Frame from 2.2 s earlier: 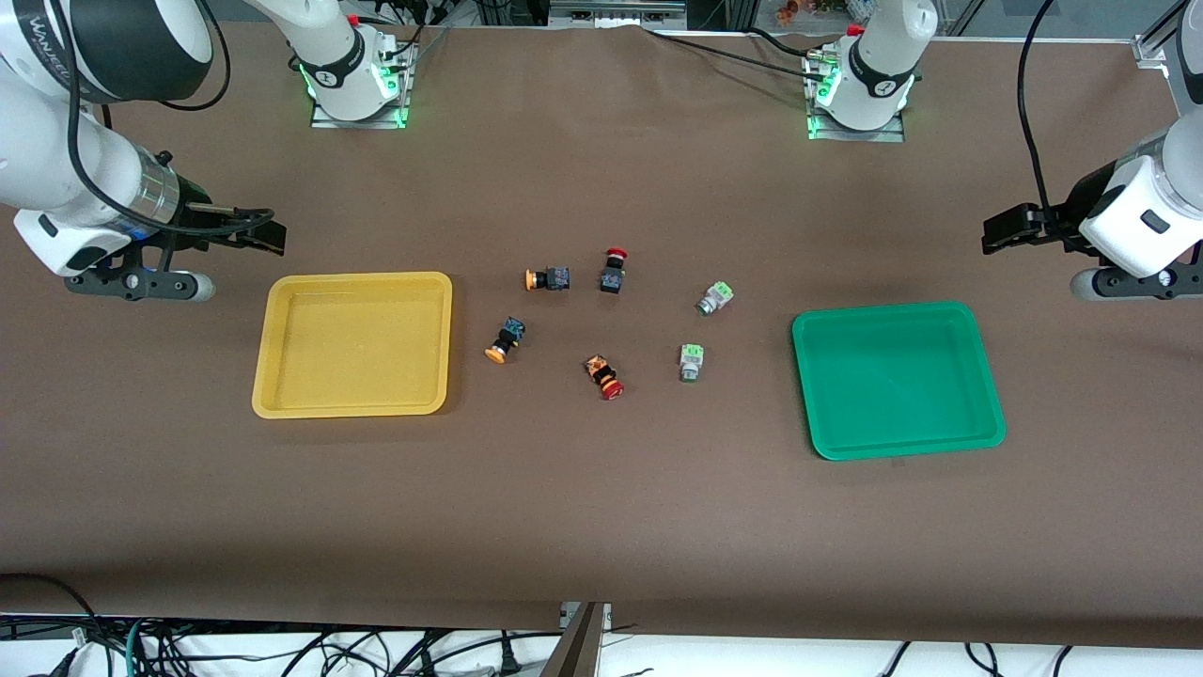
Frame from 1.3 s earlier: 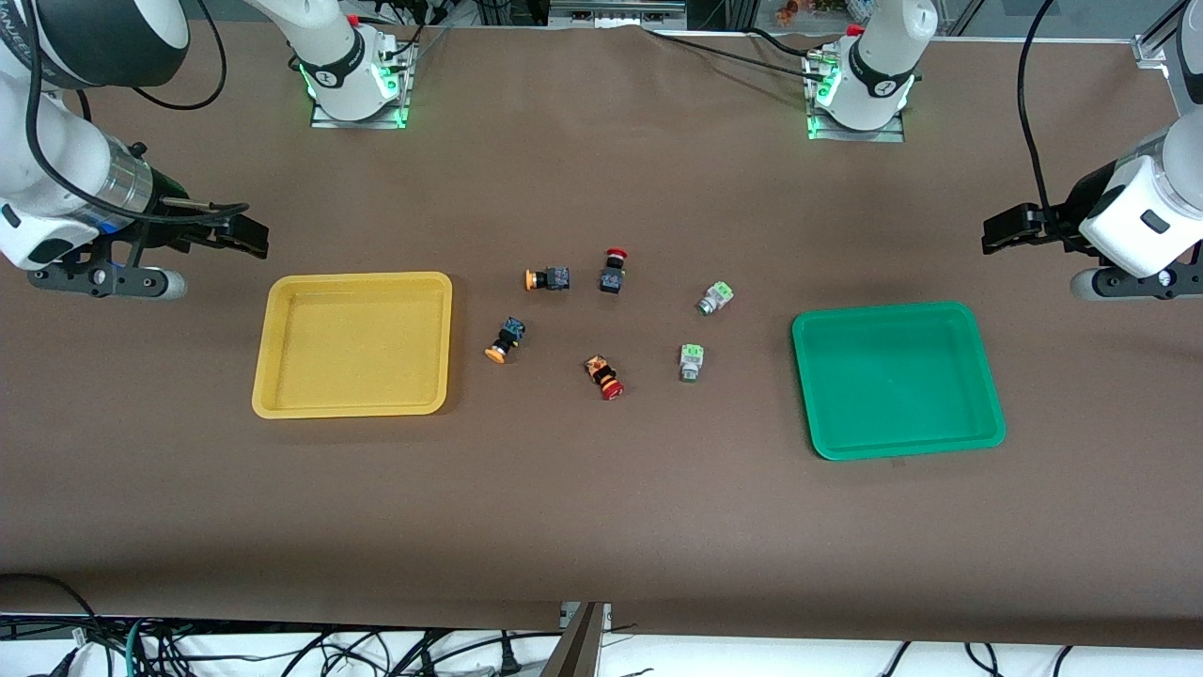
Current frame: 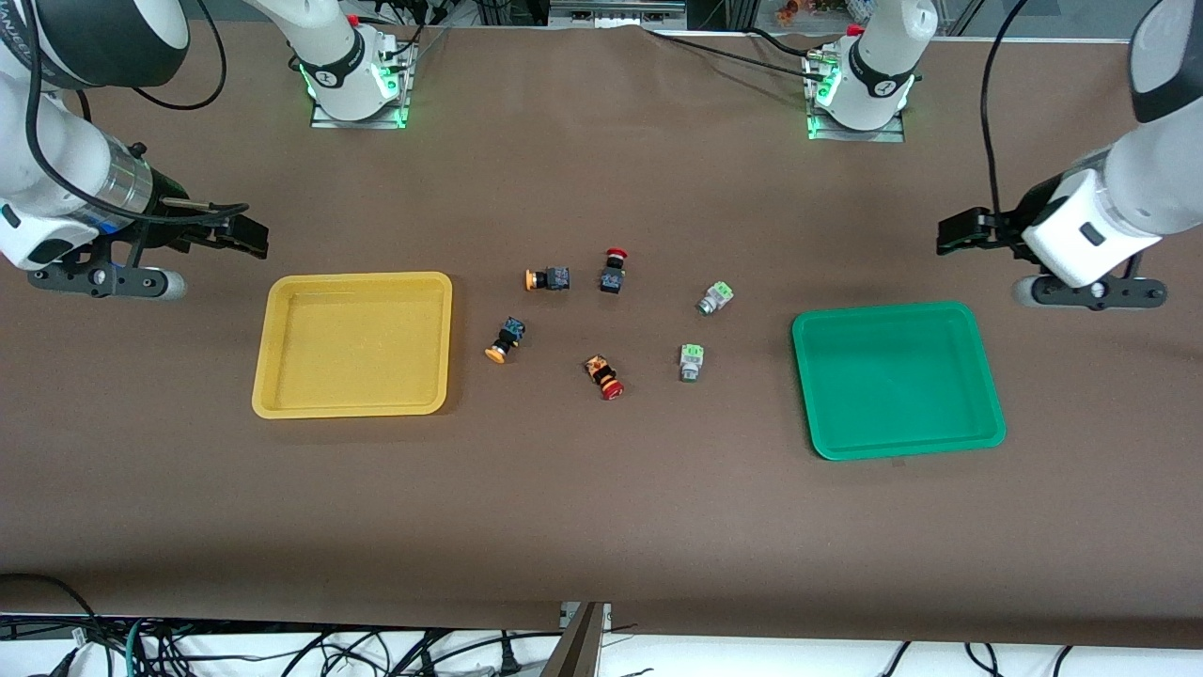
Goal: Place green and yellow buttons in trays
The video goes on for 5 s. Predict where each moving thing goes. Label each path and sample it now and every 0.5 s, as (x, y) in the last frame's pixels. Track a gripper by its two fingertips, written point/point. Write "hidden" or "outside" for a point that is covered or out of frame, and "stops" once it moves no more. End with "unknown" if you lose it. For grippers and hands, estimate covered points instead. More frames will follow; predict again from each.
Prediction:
green button: (714, 297) (714, 297) (714, 297) hidden hidden hidden hidden hidden hidden hidden (954, 332)
robot's left gripper: (941, 246)/(1011, 249) (855, 251)/(923, 258) (755, 276)/(815, 289) (711, 285)/(763, 302) (687, 289)/(731, 311) (684, 280)/(725, 303) (695, 287)/(731, 309) (711, 296)/(729, 309) (773, 323)/(792, 335) (872, 326)/(894, 334) (950, 330)/(972, 334)

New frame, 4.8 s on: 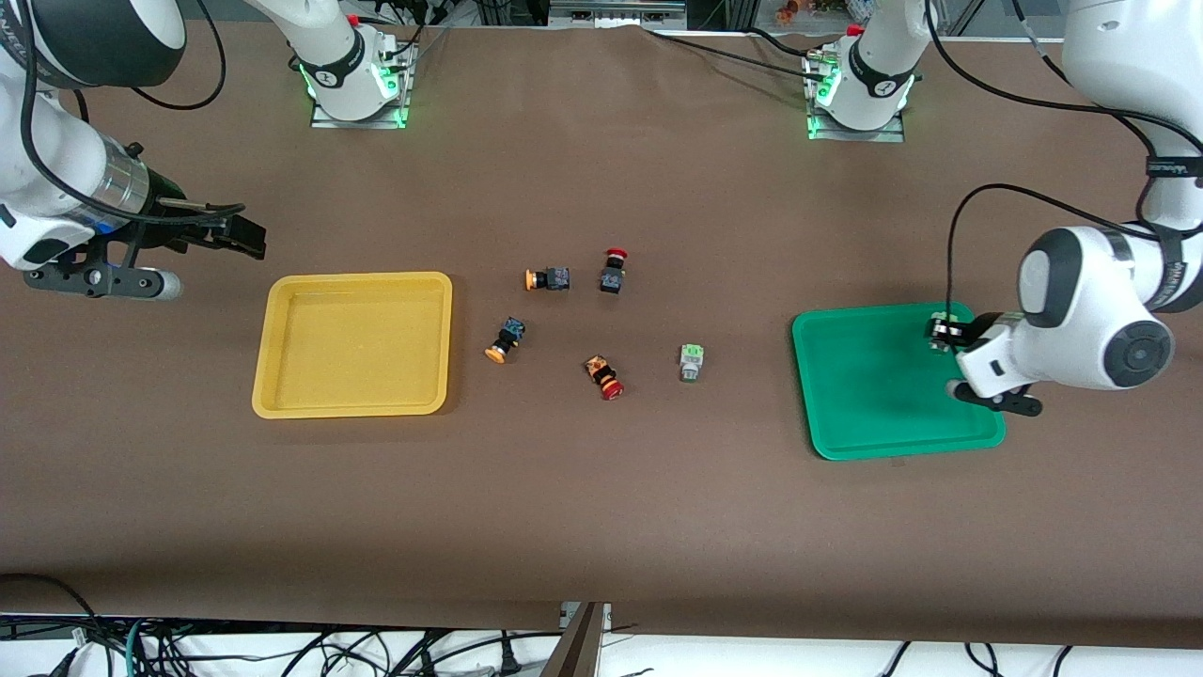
green button: (942, 329) (968, 335) (962, 337) (951, 341) (938, 344) hidden hidden hidden (940, 346) stops
yellow button with black body: (506, 340) (506, 340) (506, 340) (506, 340) (506, 340) (506, 340) (499, 342) (490, 343) (458, 348) (388, 357) hidden
robot's left gripper: (928, 331)/(950, 336) (958, 335)/(978, 338) (953, 338)/(973, 341) (942, 342)/(961, 345) (920, 345)/(954, 349) (861, 339)/(907, 344) (749, 315)/(798, 329) (668, 317)/(715, 339) (671, 336)/(717, 353) (660, 331)/(706, 345) (670, 337)/(697, 342)
robot's right gripper: (190, 247)/(260, 253) (189, 247)/(260, 253) (212, 256)/(282, 260) (354, 289)/(413, 304) (450, 303)/(496, 329) (487, 309)/(527, 336) (491, 314)/(527, 339) (500, 319)/(519, 332) (451, 326)/(472, 335) (370, 340)/(393, 343) (329, 340)/(353, 340)

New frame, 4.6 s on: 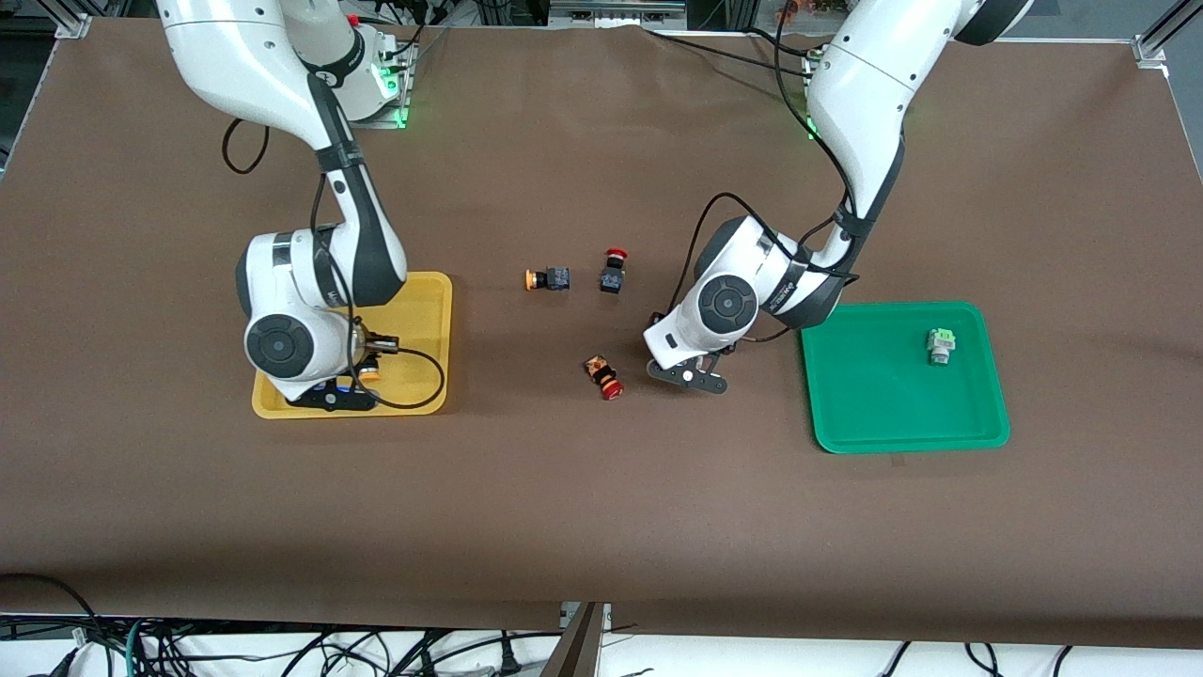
robot's left gripper: (662, 332)/(705, 344) (675, 338)/(692, 341) (691, 329)/(708, 332) (670, 343)/(712, 332) (664, 356)/(706, 336) (666, 362)/(700, 343) (675, 359)/(693, 349) (743, 350)/(765, 348) (817, 345)/(838, 349) (837, 340)/(859, 345) (836, 350)/(886, 362)
robot's right gripper: (356, 340)/(379, 342) (327, 339)/(352, 339) (338, 337)/(377, 338) (426, 303)/(462, 319) (487, 267)/(526, 296) (532, 247)/(564, 280) (540, 251)/(565, 278) (540, 251)/(566, 279) (536, 248)/(567, 282) (537, 255)/(563, 283) (534, 261)/(549, 276)

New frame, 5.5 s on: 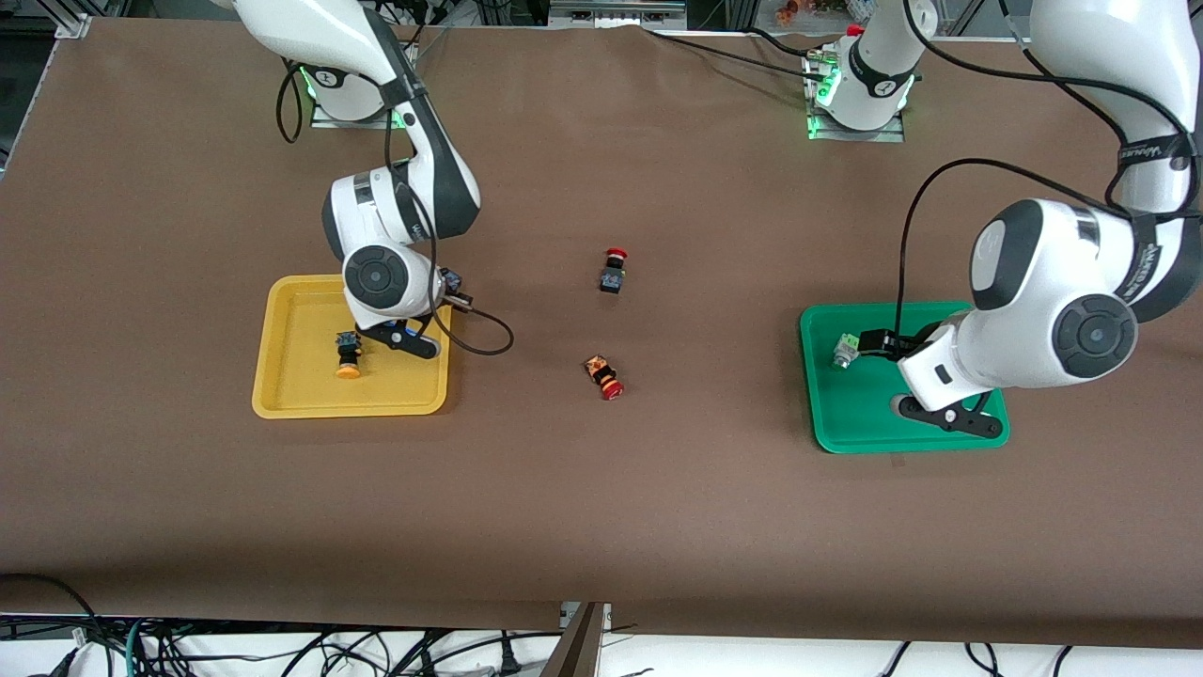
yellow button with black body: (442, 288) (413, 320) hidden hidden (408, 329) stops
robot's left gripper: (868, 349)/(925, 364) (905, 312)/(974, 330) (966, 209)/(1041, 219) (954, 212)/(1028, 223) (955, 224)/(1029, 234) (954, 225)/(1029, 236) (958, 235)/(1034, 246) stops
robot's right gripper: (428, 289)/(449, 297) (397, 321)/(419, 326) (386, 324)/(435, 335) (382, 318)/(438, 326) (357, 280)/(418, 276) (333, 222)/(398, 213) (247, 189)/(315, 186) (251, 203)/(319, 201) (234, 220)/(302, 217) (204, 230)/(274, 224) (199, 232)/(270, 226)

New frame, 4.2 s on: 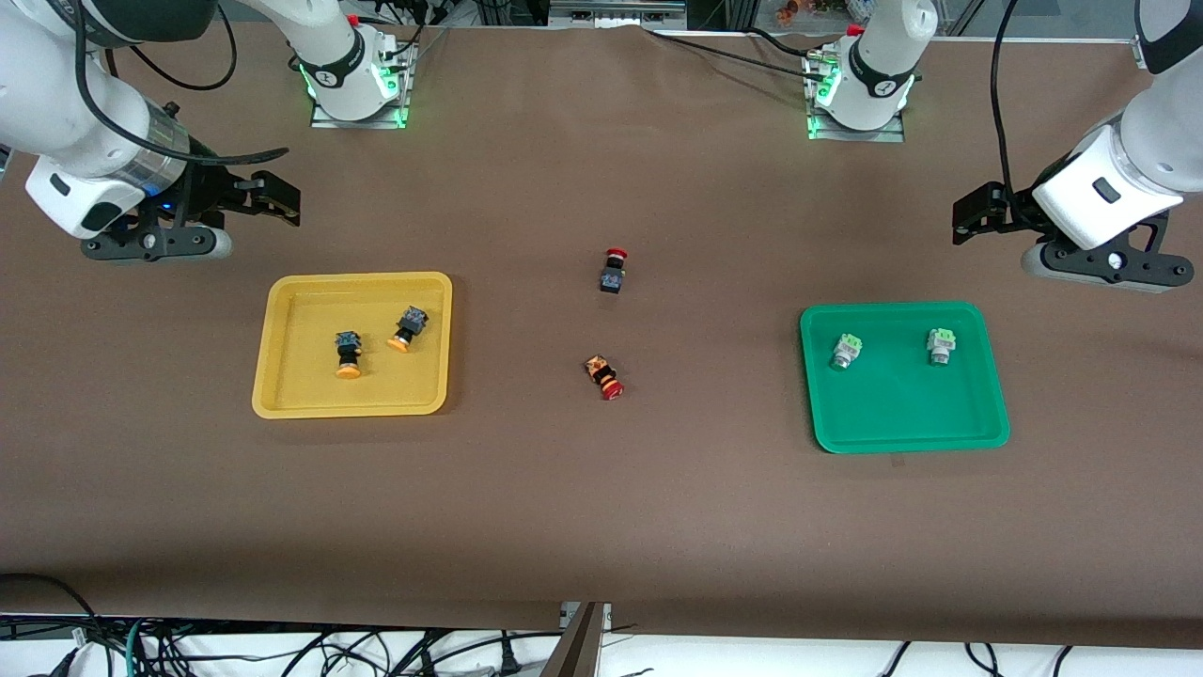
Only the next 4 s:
robot's right gripper: (225, 224)/(295, 220) (198, 230)/(268, 224) (190, 236)/(263, 230) (181, 241)/(255, 235) (178, 242)/(252, 237) (163, 243)/(238, 239) (165, 243)/(240, 239) (181, 242)/(253, 236) (181, 242)/(253, 236)

